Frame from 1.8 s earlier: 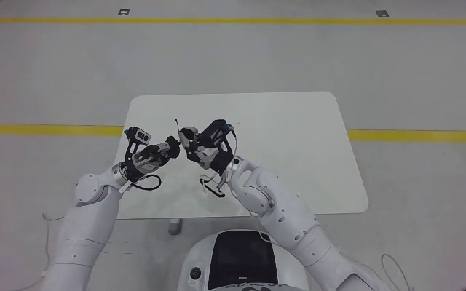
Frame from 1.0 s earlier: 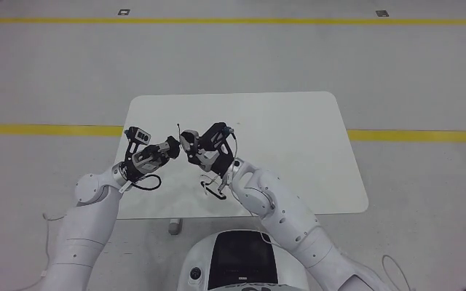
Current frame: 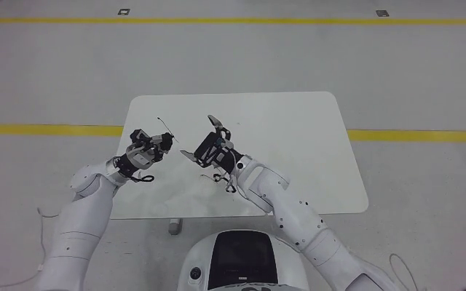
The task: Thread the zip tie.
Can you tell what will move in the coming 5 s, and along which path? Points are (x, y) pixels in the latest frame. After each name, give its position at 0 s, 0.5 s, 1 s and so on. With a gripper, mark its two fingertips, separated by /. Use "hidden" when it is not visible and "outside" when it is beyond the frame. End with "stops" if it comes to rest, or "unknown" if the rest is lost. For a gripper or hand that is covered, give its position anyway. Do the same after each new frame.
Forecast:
black zip tie: (169, 130) (159, 124) (163, 123) (167, 124) (167, 124) (166, 124) (167, 127) (173, 131) (176, 132) stops
robot's right gripper: (180, 155)/(211, 116) (180, 156)/(212, 119) (176, 154)/(209, 116) (172, 151)/(197, 120) (175, 140)/(185, 127) (176, 136)/(179, 132) (182, 134)/(182, 133) (188, 133)/(188, 133) (191, 134)/(191, 134) stops

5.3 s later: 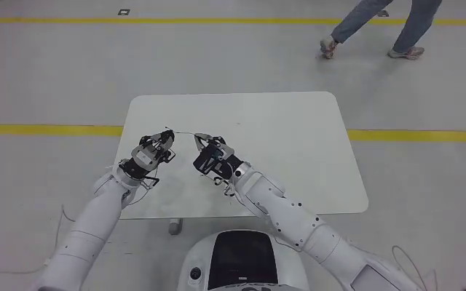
black zip tie: (181, 132) (183, 133) (184, 134) (185, 134) (186, 135) (184, 142) (184, 148) (189, 150) stops
small black plastic part: (168, 136) (168, 136) (168, 136) (168, 136) (168, 136) (168, 136) (169, 138) (174, 137) (178, 136) stops
robot's left gripper: (172, 132)/(172, 131) (172, 132)/(172, 131) (172, 132)/(172, 131) (172, 132)/(172, 131) (172, 132)/(172, 131) (172, 132)/(172, 131) (176, 134)/(175, 134) (178, 136)/(178, 135) (184, 133)/(184, 133) stops
robot's right gripper: (195, 136)/(195, 135) (196, 136)/(196, 135) (197, 137)/(197, 137) (198, 139)/(198, 138) (199, 139)/(200, 138) (205, 138)/(206, 137) (203, 149)/(232, 122) (213, 148)/(246, 121) (231, 133)/(267, 114) stops

